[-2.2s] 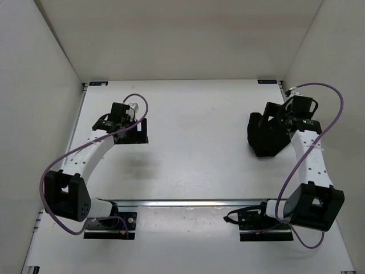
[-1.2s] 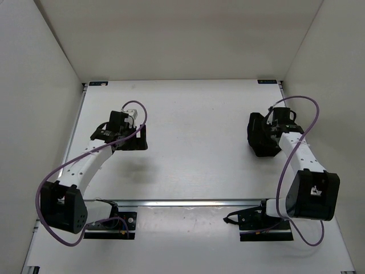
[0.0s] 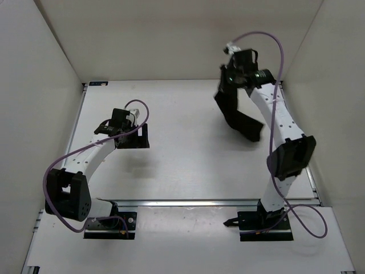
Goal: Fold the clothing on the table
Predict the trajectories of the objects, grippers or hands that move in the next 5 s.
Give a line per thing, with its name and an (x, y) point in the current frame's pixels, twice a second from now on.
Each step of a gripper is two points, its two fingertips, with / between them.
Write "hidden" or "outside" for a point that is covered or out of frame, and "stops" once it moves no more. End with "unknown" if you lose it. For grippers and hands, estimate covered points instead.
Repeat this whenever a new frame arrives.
black cloth: (236, 115) (179, 111) (180, 138) (183, 145) (183, 146) (189, 142) (193, 121) (195, 112) (195, 104) (194, 124) (190, 154)
robot's left gripper: (131, 146)/(148, 146) (124, 140)/(141, 137) (142, 145)/(158, 143) (168, 173)/(181, 168) (178, 171)/(186, 166) (179, 162)/(179, 162) (163, 85)/(163, 85) (161, 118)/(161, 118) (160, 61)/(160, 61) (161, 130)/(161, 130) (155, 147)/(155, 147)
robot's right gripper: (218, 88)/(220, 88) (217, 96)/(218, 96) (216, 150)/(216, 151) (216, 148)/(217, 148) (216, 148)/(217, 148) (220, 147)/(221, 147) (236, 88)/(237, 88) (232, 124)/(232, 124) (233, 66)/(234, 65) (230, 133)/(231, 133) (221, 154)/(222, 154)

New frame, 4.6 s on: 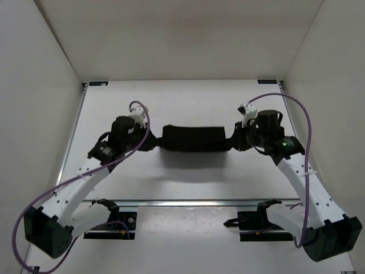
black cloth: (193, 139) (189, 157) (186, 166) (185, 168) (184, 171) (182, 173) (190, 153) (188, 93) (186, 154) (185, 164) (181, 161)
robot's left gripper: (159, 140)/(159, 140) (156, 149)/(156, 149) (155, 145)/(155, 145) (162, 75)/(162, 75) (154, 144)/(154, 144) (152, 164)/(152, 164) (155, 139)/(155, 139) (159, 80)/(159, 80) (151, 169)/(151, 169) (153, 163)/(153, 163) (145, 147)/(159, 144)
robot's right gripper: (229, 142)/(230, 141) (220, 155)/(221, 155) (221, 150)/(222, 150) (238, 80)/(239, 80) (226, 156)/(227, 156) (218, 172)/(219, 172) (225, 139)/(226, 139) (237, 92)/(238, 92) (223, 164)/(224, 164) (220, 162)/(221, 162) (219, 143)/(227, 143)

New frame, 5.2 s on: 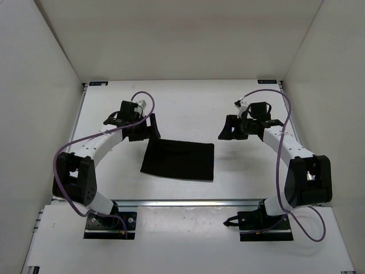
black cloth: (179, 160) (179, 160) (179, 160) (179, 160) (180, 158) (184, 153) (186, 150) (186, 148) stops
robot's left gripper: (144, 139)/(160, 136) (156, 151)/(156, 151) (155, 144)/(155, 144) (151, 139)/(152, 139) (152, 152)/(152, 152) (155, 160)/(155, 160) (168, 155)/(168, 155) (175, 153)/(175, 153) (170, 154)/(170, 154) (166, 151)/(166, 151) (166, 159)/(166, 159)
robot's right gripper: (219, 137)/(228, 137) (214, 159)/(223, 159) (209, 161)/(217, 162) (207, 158)/(213, 159) (210, 158)/(211, 158) (210, 140)/(211, 139) (187, 140)/(188, 140) (177, 143)/(178, 143) (182, 135)/(188, 135) (185, 152)/(186, 152) (176, 162)/(176, 162)

